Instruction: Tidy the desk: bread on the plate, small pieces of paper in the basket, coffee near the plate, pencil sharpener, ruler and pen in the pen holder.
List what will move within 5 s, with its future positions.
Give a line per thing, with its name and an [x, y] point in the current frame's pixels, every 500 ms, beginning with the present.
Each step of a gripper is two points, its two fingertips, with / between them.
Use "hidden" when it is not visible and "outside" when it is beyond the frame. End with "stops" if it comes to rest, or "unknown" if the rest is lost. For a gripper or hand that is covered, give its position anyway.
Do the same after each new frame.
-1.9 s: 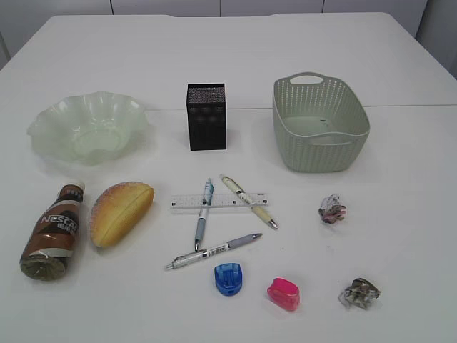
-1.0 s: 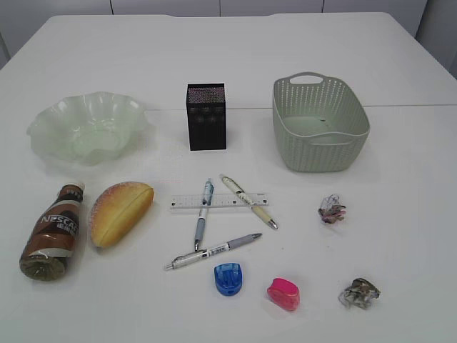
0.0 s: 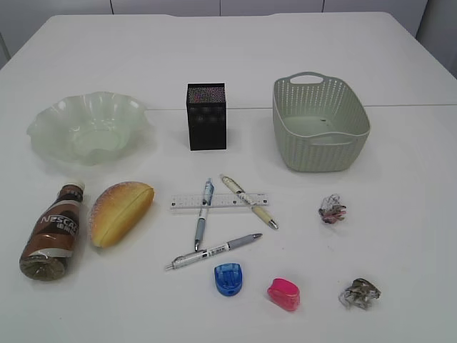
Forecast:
oval bread roll: [121, 213] [121, 213] [121, 213] [121, 213] [121, 213] [120, 213] [119, 214] [121, 213] [129, 203] [137, 181] [116, 146]
robot's left gripper: outside outside [15, 124]/[53, 131] [75, 169]/[113, 183] [86, 193]/[119, 212] [100, 196]/[132, 214] [107, 200]/[138, 216] [110, 211]/[134, 223] [107, 224]/[118, 229] [137, 190]/[149, 191] [93, 94]/[107, 96]
robot's right gripper: outside [451, 241]/outside outside outside outside outside outside outside outside outside outside

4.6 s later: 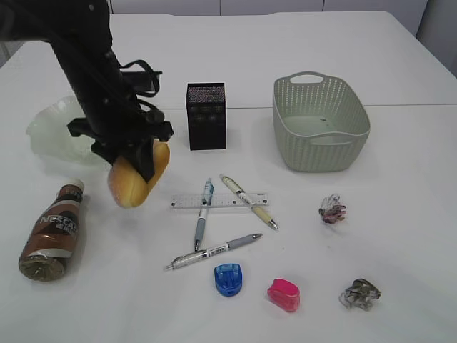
oval bread roll: [139, 171] [111, 140] [82, 108] [79, 107] [81, 112] [80, 114] [90, 113] [86, 113] stops
robot's left gripper: [137, 175]/[149, 177] [74, 86]/[89, 88] [59, 87]/[72, 87] [80, 112]/[93, 112] [81, 108]/[93, 108] [71, 106]/[105, 107] [65, 105]/[100, 107] [29, 95]/[69, 97] [10, 38]/[49, 34] outside outside
robot's right gripper: outside outside outside outside outside outside outside outside [416, 197]/outside [372, 185]/[409, 191] [337, 178]/[369, 190]

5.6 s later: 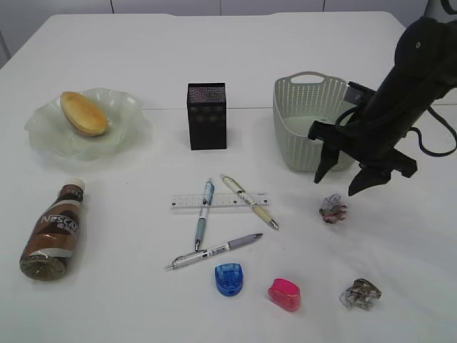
robot's right gripper: [317, 182]/[346, 193] [323, 203]/[352, 210] [323, 205]/[352, 212] [310, 203]/[338, 209] [314, 206]/[343, 211] [315, 215]/[344, 219] [319, 215]/[337, 218] [325, 215]/[330, 216] [326, 213]/[327, 213] [325, 209]/[326, 209] [326, 206]/[327, 206]

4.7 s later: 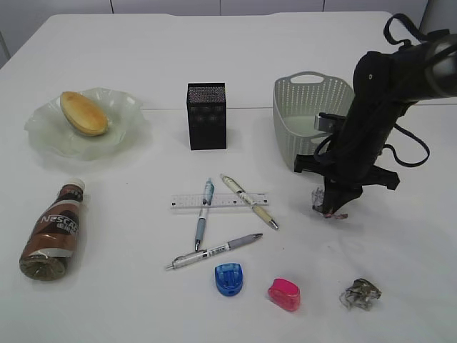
pinkish crumpled paper: [328, 204] [331, 203] [333, 199] [332, 183] [334, 160] [335, 119] [333, 90] [332, 95] hidden hidden hidden
robot's right gripper: [326, 211]/[327, 211] [329, 204]/[330, 204] [334, 210]/[335, 210] [331, 190]/[332, 190] [336, 169]/[337, 169] [330, 125]/[331, 125] [336, 89]/[337, 89] [313, 103]/[340, 103] [317, 104]/[350, 104] [307, 104]/[335, 106] [335, 134]/[367, 136]

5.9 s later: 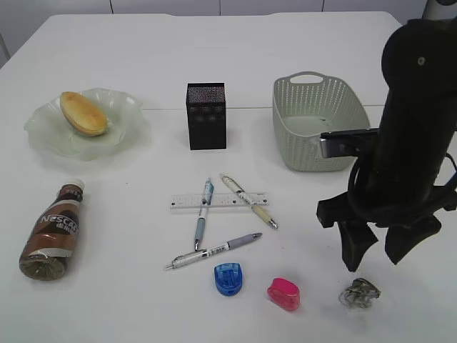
grey crumpled paper: [360, 294] [360, 294] [360, 294] [360, 294] [360, 294] [362, 294] [362, 294] [357, 288] [348, 274] [334, 222] [321, 152]
robot's right gripper: [351, 271]/[388, 264] [345, 267]/[380, 260] [340, 259]/[374, 252] [347, 265]/[380, 256] [356, 297]/[388, 286] [345, 296]/[377, 287] [345, 303]/[376, 294] [358, 301]/[360, 301] [347, 287]/[348, 287] [333, 234]/[334, 234] [321, 139]/[322, 139]

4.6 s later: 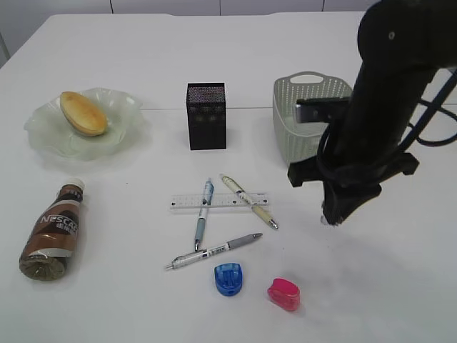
grey crumpled paper: [332, 215] [320, 147] hidden hidden hidden hidden [318, 143] stops
robot's left gripper: outside outside outside outside outside outside outside outside outside outside [1, 106]/[38, 101]
robot's right gripper: [330, 222]/[331, 221] [319, 133]/[320, 132] [317, 127]/[318, 127] [342, 94]/[343, 93] [325, 97]/[326, 97] [311, 108]/[328, 107] [311, 105]/[341, 102] [321, 65]/[355, 63] [341, 106]/[376, 103] [393, 148]/[435, 145] [426, 150]/outside

